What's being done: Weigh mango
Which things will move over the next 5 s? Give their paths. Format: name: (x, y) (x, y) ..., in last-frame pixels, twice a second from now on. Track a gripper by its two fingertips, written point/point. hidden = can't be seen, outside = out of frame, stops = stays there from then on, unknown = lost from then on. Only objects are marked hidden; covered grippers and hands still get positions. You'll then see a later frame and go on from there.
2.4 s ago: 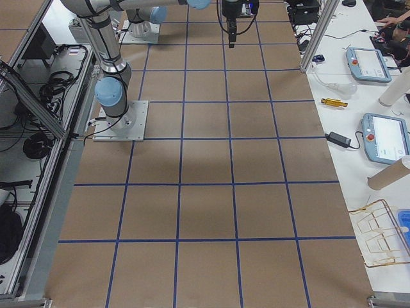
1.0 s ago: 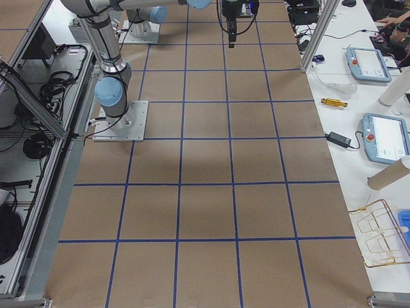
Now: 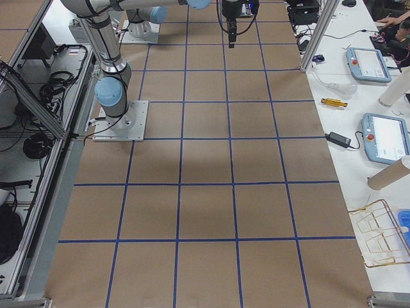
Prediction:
robot's left gripper: outside outside outside outside (236, 3)/(228, 4) (236, 6)/(228, 7) (236, 7)/(228, 8) (238, 6)/(227, 7) outside/(228, 1) outside outside

